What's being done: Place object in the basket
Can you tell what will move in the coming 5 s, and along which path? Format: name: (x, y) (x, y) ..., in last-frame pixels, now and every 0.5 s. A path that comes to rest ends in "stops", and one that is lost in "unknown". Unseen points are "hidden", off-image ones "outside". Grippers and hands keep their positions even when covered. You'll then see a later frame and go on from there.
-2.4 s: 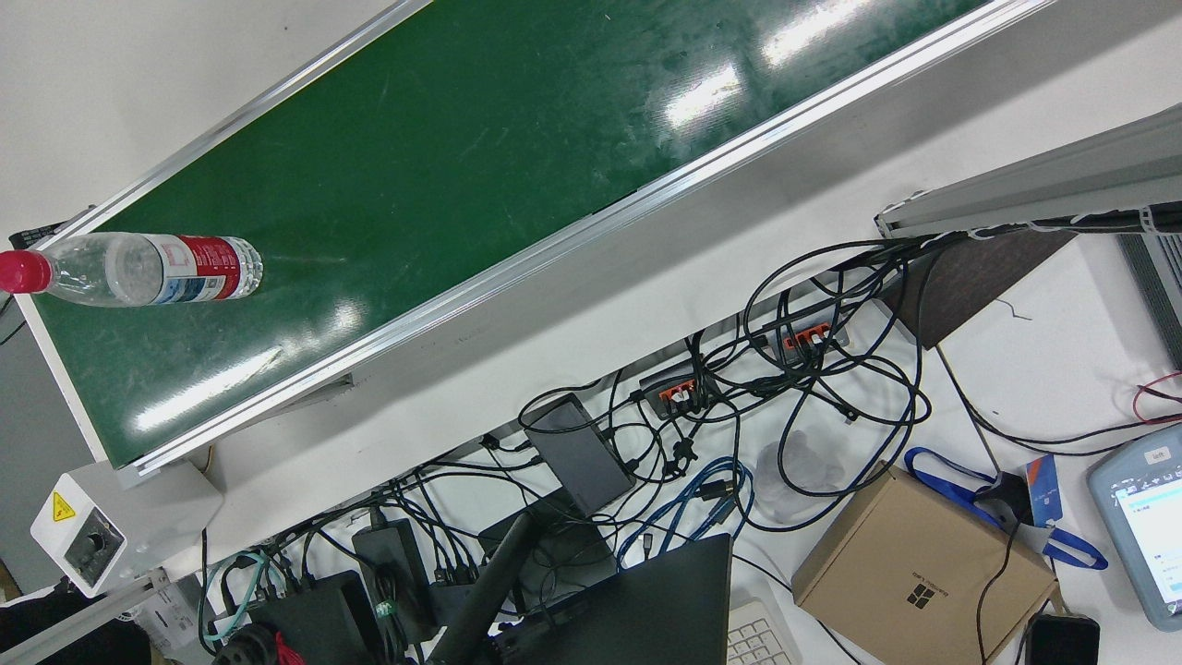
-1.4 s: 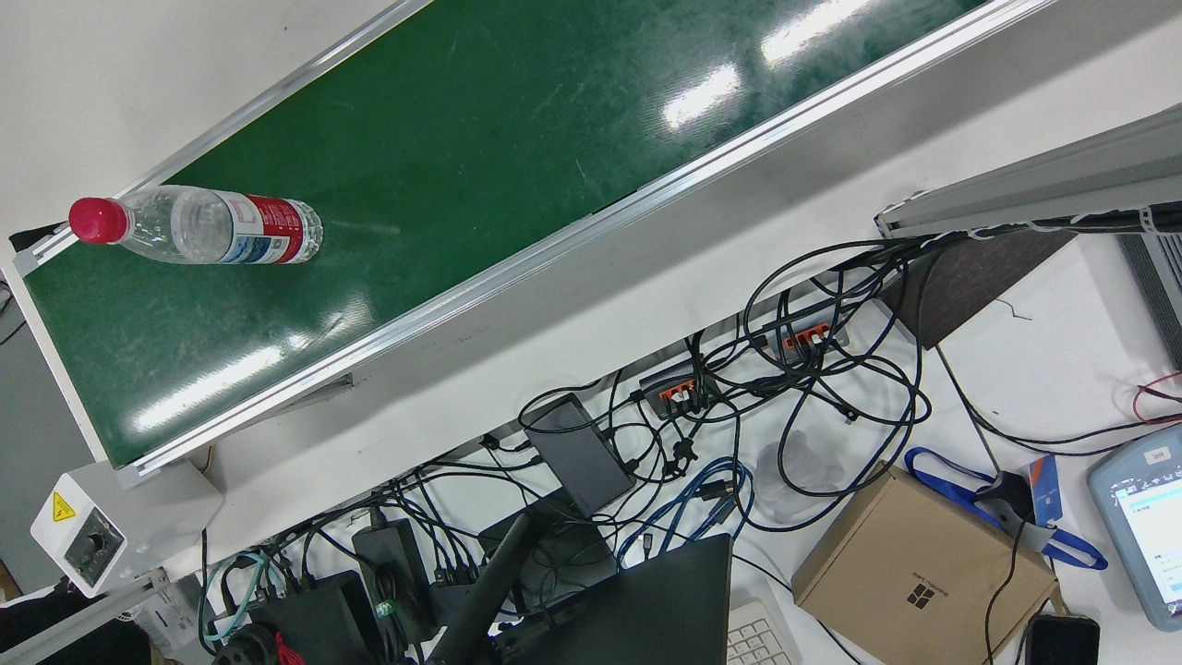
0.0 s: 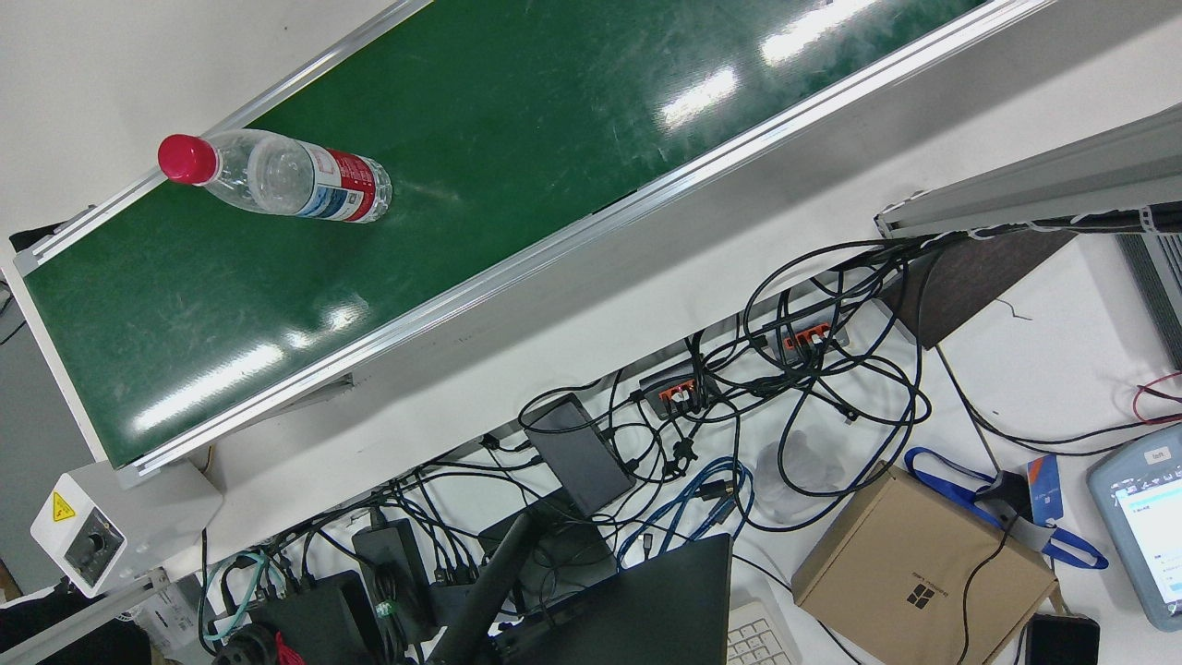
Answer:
clear plastic water bottle with red cap: (281, 175) (315, 154) (349, 132) (374, 117) (400, 101) (434, 80) (480, 55) (515, 36) (547, 23) (589, 14) (631, 6)

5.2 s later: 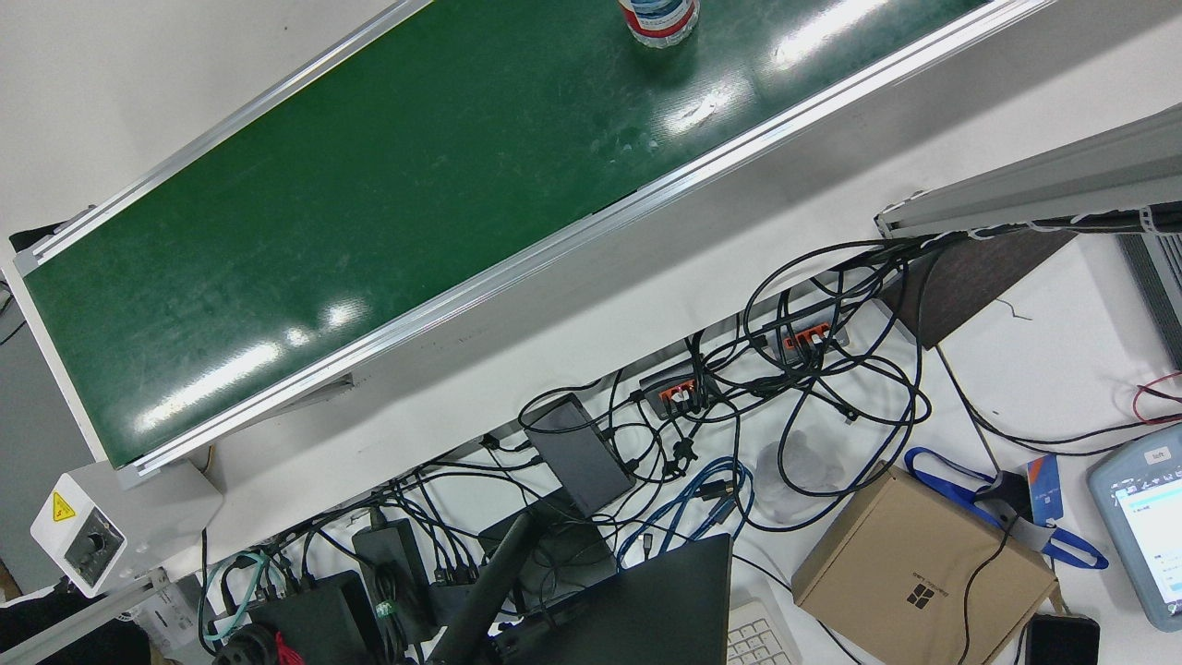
clear plastic water bottle with red cap: (648, 2) (681, 1) (706, 0) hidden hidden hidden hidden hidden hidden hidden hidden

